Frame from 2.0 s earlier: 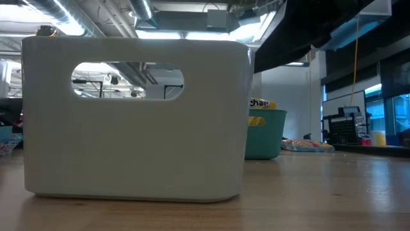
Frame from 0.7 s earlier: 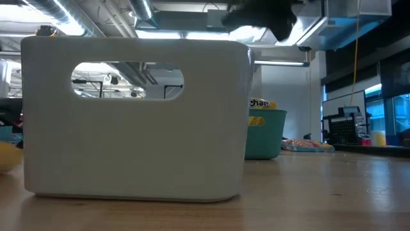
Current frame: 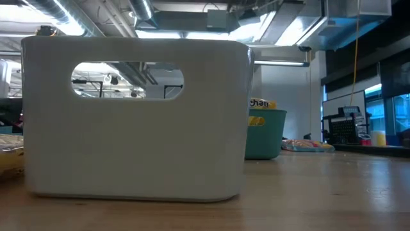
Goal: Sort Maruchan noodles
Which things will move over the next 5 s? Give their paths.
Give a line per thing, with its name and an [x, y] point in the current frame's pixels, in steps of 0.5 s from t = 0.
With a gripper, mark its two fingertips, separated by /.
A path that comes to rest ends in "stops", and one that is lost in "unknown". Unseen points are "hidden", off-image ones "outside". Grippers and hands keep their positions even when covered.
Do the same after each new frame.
white plastic bin: [137, 119] [143, 121] [163, 122] stops
yellow ramen packet: [6, 156] [9, 156] [12, 156] [12, 160] [1, 164] [11, 141] [19, 110] [16, 50] [79, 26] [158, 10] [206, 10]
robot's left gripper: outside outside outside outside outside outside outside outside outside outside [127, 33]/[117, 25]
robot's right gripper: outside outside/[84, 24] outside/[129, 61] outside outside/[65, 106] outside outside outside outside outside outside/[255, 5]

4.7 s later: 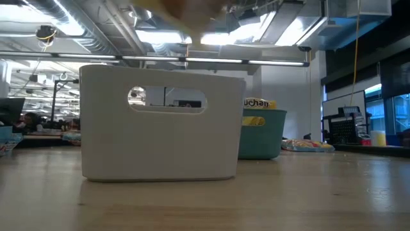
yellow ramen packet: [189, 3] [218, 15] [247, 27] [230, 25] [216, 25] [206, 22] [194, 35] [191, 43] [190, 46] [189, 47] [203, 34]
robot's left gripper: outside [144, 48]/[135, 40] [175, 46]/[173, 35] [188, 46]/[186, 28] [202, 46]/[200, 28] [202, 43]/[200, 32] [192, 52]/[191, 46] [187, 61]/[186, 57] [186, 64]/[185, 59] [186, 62]/[184, 58] [184, 57]/[185, 52]
robot's right gripper: outside [270, 10]/[274, 15] [248, 19]/[249, 29] [228, 8]/[228, 18] [215, 16]/[216, 24] [201, 13]/[203, 22] [213, 17]/[218, 37] outside/[215, 8] [184, 4]/[191, 25] [180, 34]/[185, 48] [186, 29]/[188, 34]

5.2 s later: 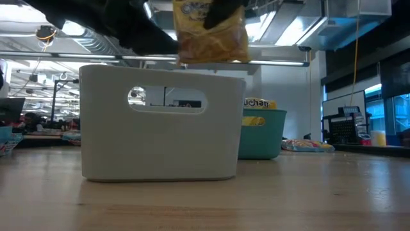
white plastic bin: [161, 123] [161, 123] [161, 123] [161, 123] [161, 123] [161, 123] [167, 122] [203, 120] [267, 117] [297, 119] [291, 127]
yellow ramen packet: [211, 28] [226, 59] [241, 90] [247, 108] [249, 117] stops
robot's left gripper: [180, 52]/[179, 47] [171, 61]/[169, 57] [173, 58]/[172, 54] [174, 57]/[172, 53] [173, 57]/[172, 52] [129, 81]/[128, 77] [115, 127]/[109, 125] [139, 129]/[131, 124] [201, 115]/[199, 112] [195, 112]/[194, 110] [150, 85]/[150, 84]
robot's right gripper: [205, 23]/[205, 28] [235, 45]/[234, 50] [238, 85]/[236, 88] [241, 110]/[240, 112] [241, 91]/[239, 96] [267, 70]/[259, 80] [257, 112]/[255, 114] [256, 98]/[256, 99] [322, 133]/[322, 133] [345, 118]/[345, 118] [320, 92]/[320, 92]

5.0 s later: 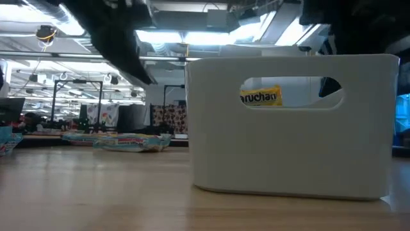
white plastic bin: [291, 127] [283, 124] stops
light blue ramen packet: [132, 142] [130, 142] [111, 140] [90, 146] [83, 135] [76, 146] [76, 146] [97, 146] [124, 145] [129, 144] [130, 143]
robot's left gripper: [151, 83]/[151, 82] [140, 127]/[142, 129] [105, 136]/[108, 135] [110, 116]/[109, 113] [93, 149]/[85, 150] [93, 154]/[88, 156] [106, 135]/[102, 134] [89, 144]/[82, 140] [82, 139]/[73, 133] [107, 122]/[105, 117] [97, 143]/[93, 141]
robot's right gripper: [321, 90]/[321, 90] [297, 115]/[297, 115] [294, 116]/[294, 116] [290, 88]/[290, 88] [190, 33]/[190, 33] [115, 76]/[115, 77] [114, 101]/[119, 106] [129, 135]/[135, 131] [136, 93]/[142, 92] [137, 99]/[149, 109] [129, 105]/[152, 123]

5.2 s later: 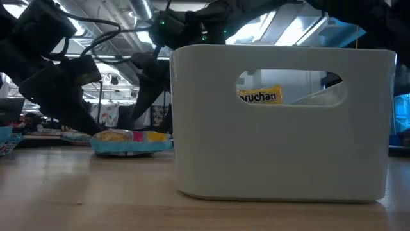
light blue ramen packet: [131, 142] [110, 134] [108, 132] [119, 129] [157, 89] [215, 36] [247, 45] [252, 84] [247, 103] [242, 122] [243, 125]
robot's left gripper: [95, 146]/[92, 144] [81, 153]/[75, 153] [92, 144]/[87, 143] [100, 136]/[96, 134] [93, 128]/[84, 121] [98, 119]/[90, 111] [103, 114]/[96, 104] [104, 113]/[96, 104] [105, 113]/[98, 104] [108, 112]/[103, 104] [111, 110]/[107, 104]
robot's right gripper: [133, 111]/[155, 127] [123, 111]/[145, 132] [97, 98]/[120, 127] [100, 111]/[113, 127] [125, 78]/[133, 88] [206, 28]/[207, 39] [239, 35]/[234, 45] [248, 82]/[242, 88] [242, 120]/[235, 121] [248, 99]/[239, 98] [253, 89]/[244, 89]

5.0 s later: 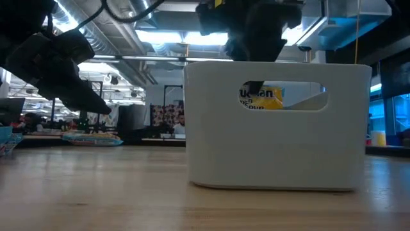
light blue ramen packet: [1, 141] [1, 141] [1, 141] [1, 141] [2, 142] [2, 142] [24, 147] [38, 147] stops
robot's left gripper: [111, 110]/[107, 104] [116, 100]/[109, 92] [38, 107]/[29, 98] outside outside outside [6, 131]/outside [0, 97]/outside outside outside outside
robot's right gripper: [253, 89]/[244, 89] [228, 49]/[219, 56] [120, 27]/[125, 39] [72, 21]/[85, 38] [74, 31]/[88, 49] [72, 25]/[86, 42] [73, 27]/[87, 44] [69, 29]/[83, 45] [57, 95]/[74, 101] [57, 97]/[73, 102] [53, 89]/[69, 95]

